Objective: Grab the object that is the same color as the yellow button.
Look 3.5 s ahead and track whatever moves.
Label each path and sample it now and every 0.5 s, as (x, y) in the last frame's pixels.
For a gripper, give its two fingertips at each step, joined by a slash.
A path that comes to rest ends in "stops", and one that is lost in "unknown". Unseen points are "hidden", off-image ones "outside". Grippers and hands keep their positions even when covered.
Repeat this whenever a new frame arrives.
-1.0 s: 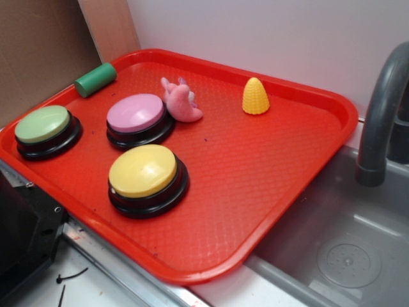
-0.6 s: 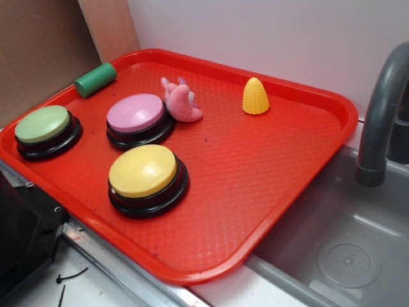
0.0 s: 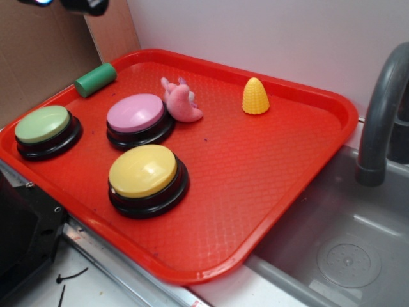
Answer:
yellow toy corn: (256, 97) (256, 97) (256, 97) (254, 96) (248, 93) (240, 83) (218, 36) (173, 1)
robot's right gripper: (57, 2)/(99, 8) (141, 25)/(184, 34) (209, 63)/(251, 74) (243, 86)/(281, 97) (247, 95)/(279, 106) (242, 94)/(266, 104) (216, 41)/(243, 47) outside

